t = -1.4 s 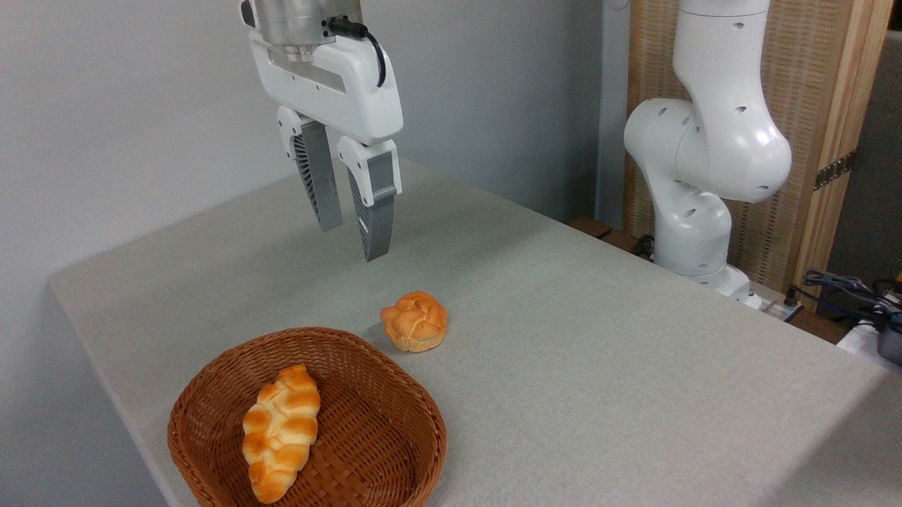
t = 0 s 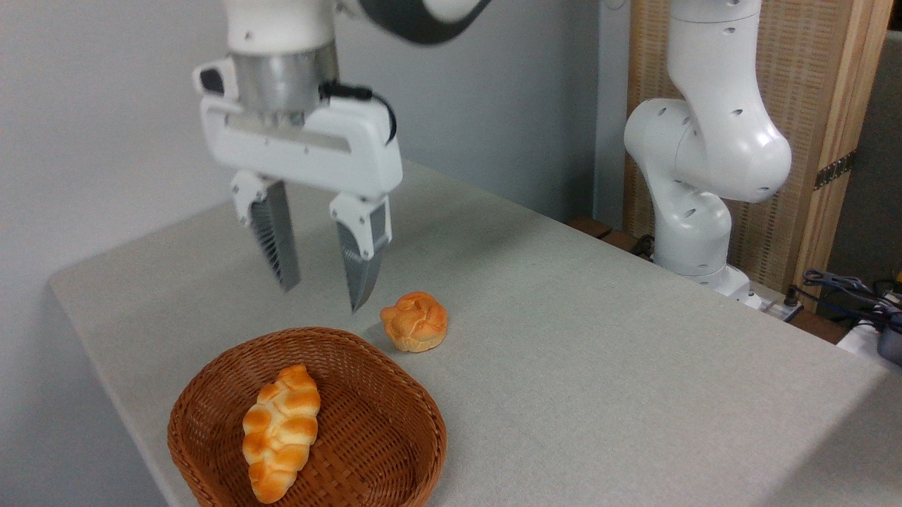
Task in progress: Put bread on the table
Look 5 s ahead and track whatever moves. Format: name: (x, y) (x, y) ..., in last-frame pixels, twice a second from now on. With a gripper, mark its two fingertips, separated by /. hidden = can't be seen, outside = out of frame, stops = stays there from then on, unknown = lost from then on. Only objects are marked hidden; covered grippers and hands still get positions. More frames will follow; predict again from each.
long braided bread: (280, 432) (280, 432) (280, 432) (279, 433) (278, 434) (290, 375) (392, 316) (461, 313) (472, 329) (483, 345) (488, 352)
white gripper with gray fingers: (290, 289)/(357, 310) (266, 352)/(337, 365) (241, 415)/(317, 421) (236, 426)/(311, 433) (244, 428)/(304, 435) (267, 357)/(313, 369) (374, 294)/(407, 315) (430, 272)/(459, 299) (416, 255)/(450, 284) (403, 237)/(442, 269) (360, 215)/(403, 248)

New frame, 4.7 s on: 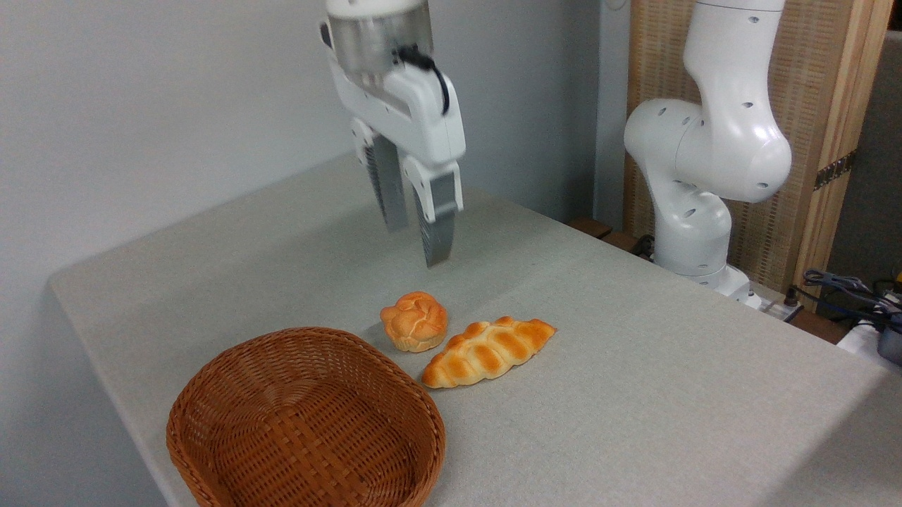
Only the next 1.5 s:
white gripper with gray fingers: (397, 230)/(438, 263) (348, 210)/(391, 243) stops

